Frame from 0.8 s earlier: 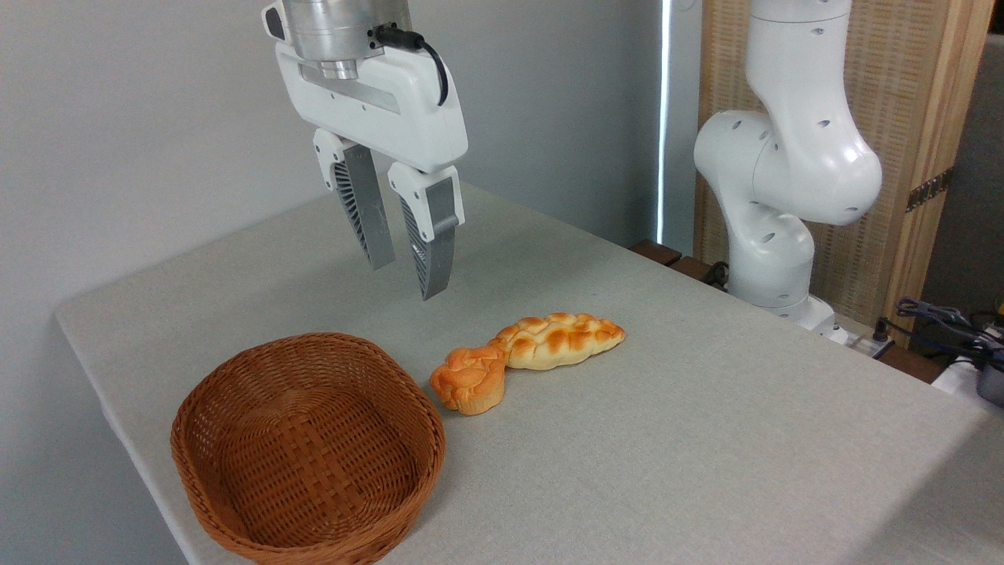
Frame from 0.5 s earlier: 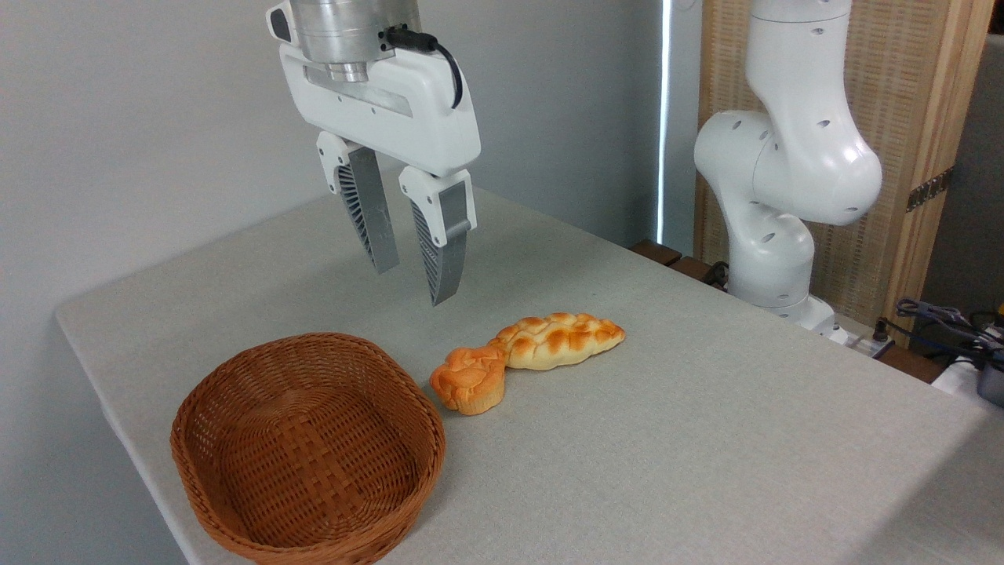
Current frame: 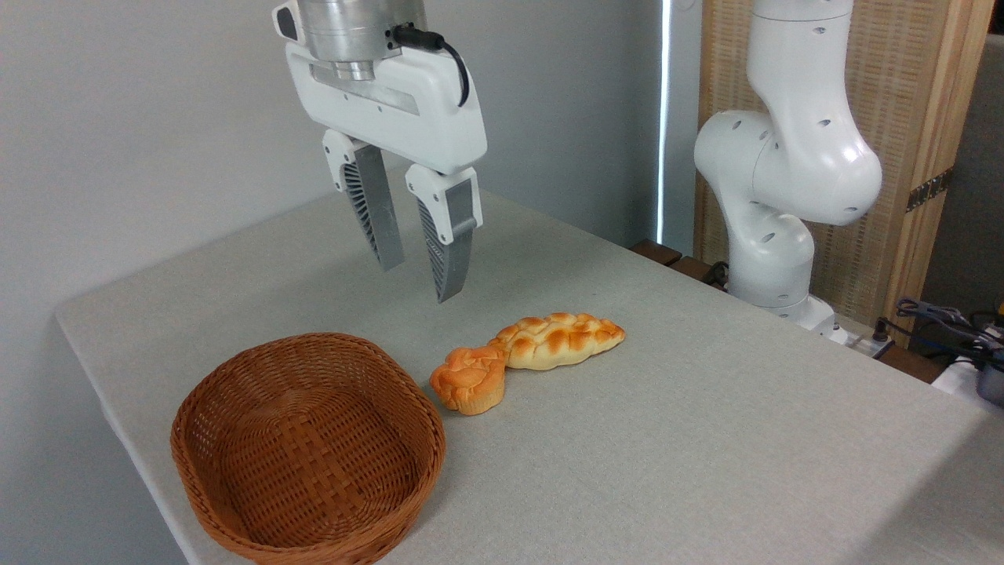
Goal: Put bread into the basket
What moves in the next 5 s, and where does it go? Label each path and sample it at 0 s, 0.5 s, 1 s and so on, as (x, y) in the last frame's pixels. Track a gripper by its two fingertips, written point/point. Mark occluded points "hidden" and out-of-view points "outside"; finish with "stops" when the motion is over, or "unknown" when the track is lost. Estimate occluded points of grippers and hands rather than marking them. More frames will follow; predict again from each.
round orange bread roll: (469, 380) (469, 380) (469, 380) (468, 380) (467, 379) (468, 363) (378, 324) (314, 335) (309, 387) (304, 438) (306, 443)
white gripper with gray fingers: (391, 267)/(447, 300) (424, 282)/(475, 317) (442, 330)/(486, 364) (448, 346)/(489, 380) (454, 360)/(490, 392) (461, 348)/(485, 368) (376, 311)/(395, 326) (305, 300)/(329, 323) (286, 314)/(318, 349) (267, 328)/(308, 375) (305, 304)/(350, 347)

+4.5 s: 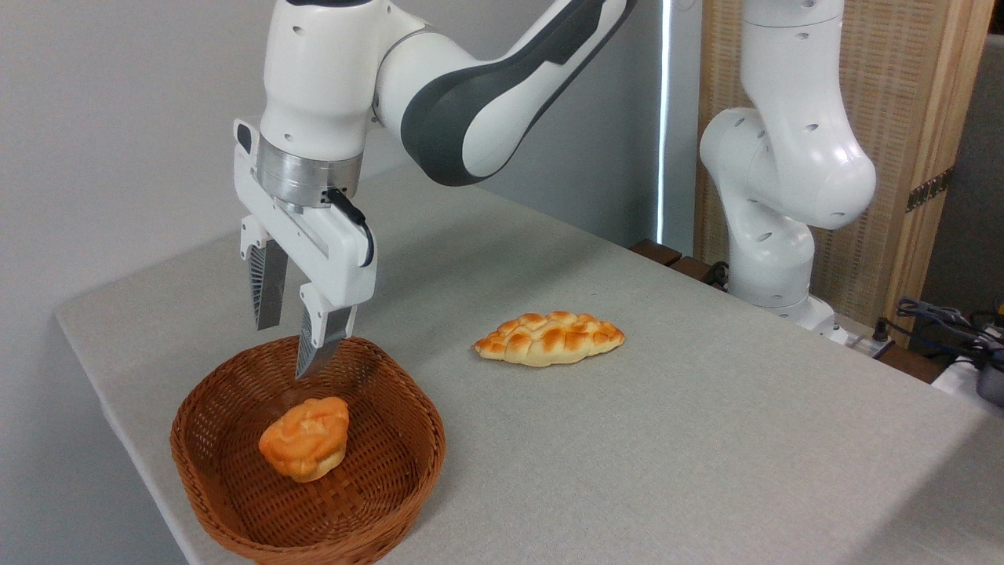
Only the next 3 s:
white gripper with gray fingers: (267, 328)/(308, 375) (305, 304)/(350, 347) (343, 280)/(393, 319) (381, 256)/(436, 290) (384, 261)/(439, 294) (387, 266)/(443, 298) (389, 270)/(445, 301)

